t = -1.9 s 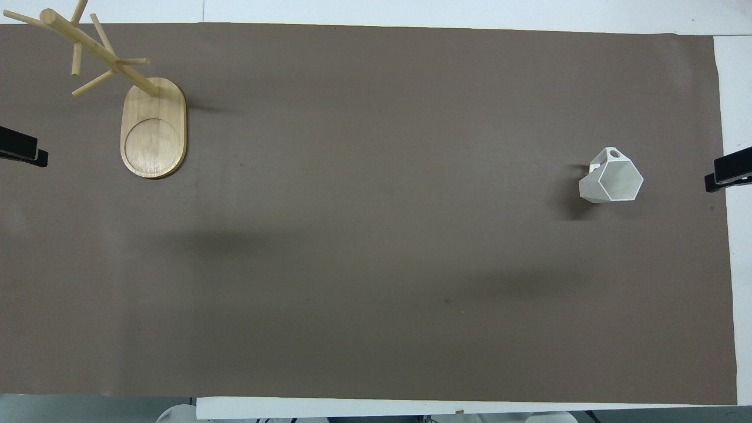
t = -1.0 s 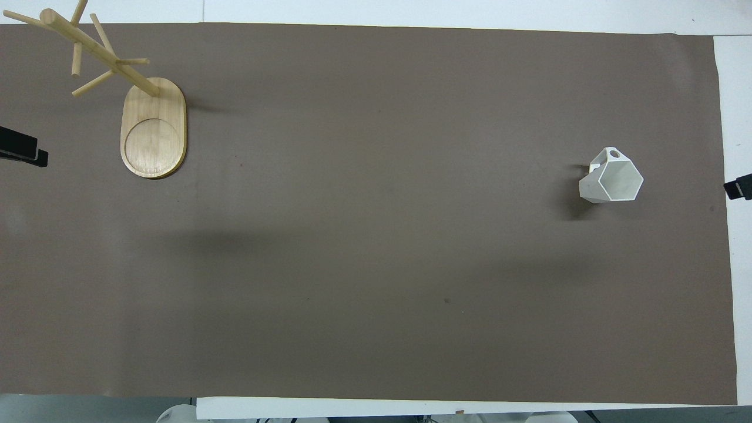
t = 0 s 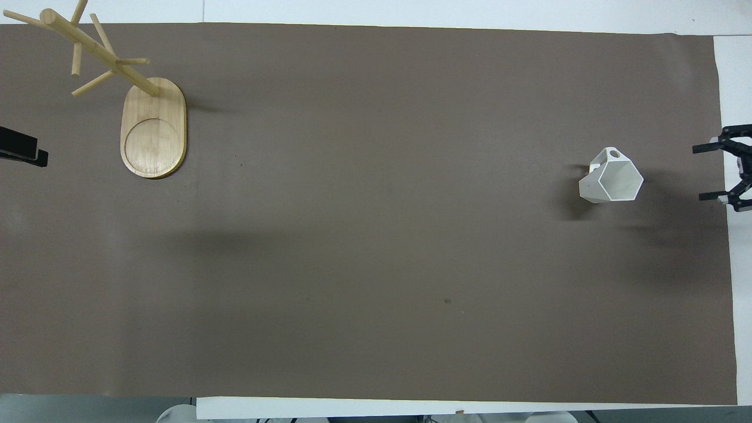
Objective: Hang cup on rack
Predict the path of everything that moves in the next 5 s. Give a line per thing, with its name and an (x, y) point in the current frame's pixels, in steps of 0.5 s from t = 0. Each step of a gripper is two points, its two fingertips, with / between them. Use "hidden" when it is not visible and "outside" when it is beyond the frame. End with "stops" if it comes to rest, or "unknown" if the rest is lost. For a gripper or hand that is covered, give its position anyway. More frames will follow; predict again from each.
white hexagonal cup: (611, 177) (611, 177) (611, 177) (611, 177) (611, 177) (608, 180) (582, 157) (464, 121) (383, 130) (331, 141) (322, 145)
robot's left gripper: (37, 159)/outside (37, 159)/outside (37, 159)/outside (37, 159)/outside (37, 159)/outside (43, 166)/outside (51, 166)/outside (173, 157)/(113, 177) (258, 129)/(214, 172) (301, 134)/(260, 171) (307, 148)/(268, 176)
robot's right gripper: (691, 152)/(698, 196) (651, 161)/(658, 202) (618, 160)/(625, 201) (607, 163)/(613, 204) (597, 167)/(603, 208) (586, 172)/(593, 211) (557, 152)/(564, 186) (443, 115)/(447, 151) (364, 119)/(360, 152) (318, 136)/(313, 171) (314, 138)/(309, 173)

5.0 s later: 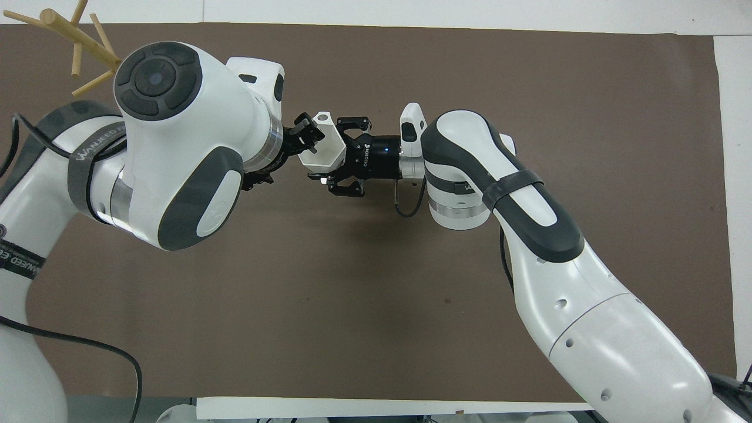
white hexagonal cup: (322, 145) (323, 145) (323, 145) (321, 142) (315, 130) (292, 121) (261, 155) (187, 105) (178, 85) (165, 78) (158, 80)
robot's left gripper: (307, 147)/(268, 175) (306, 155)/(273, 173) (302, 155)/(292, 161) (299, 154)/(297, 155) (298, 147)/(296, 148) (276, 131)/(274, 133) (250, 175)/(249, 176) (173, 127)/(172, 128) (165, 105)/(165, 106) (152, 99)/(152, 100) (152, 102)/(150, 108)
robot's right gripper: (313, 138)/(309, 173) (314, 138)/(309, 173) (313, 138)/(308, 173) (313, 135)/(308, 171) (355, 106)/(348, 151) (490, 107)/(492, 150) (580, 106)/(568, 147) (681, 114)/(644, 146) outside/(689, 171) outside/(700, 198) outside/(700, 200)

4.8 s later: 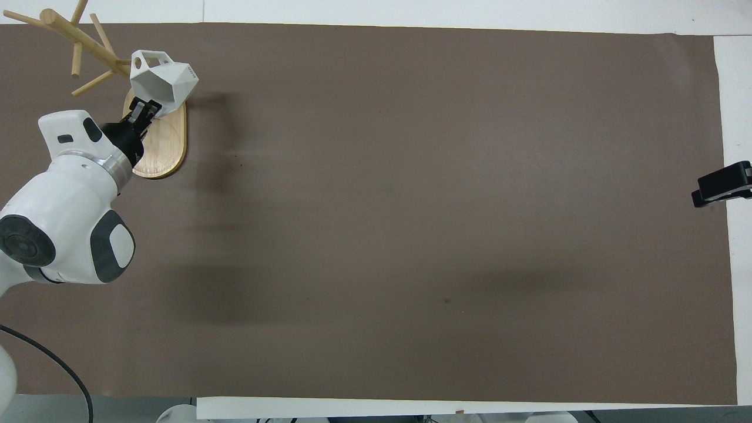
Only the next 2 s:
robot's left gripper: (152, 103)/(151, 105) (150, 102)/(145, 117) (151, 103)/(135, 141) (138, 133)/(106, 168) (91, 187)/(34, 202)

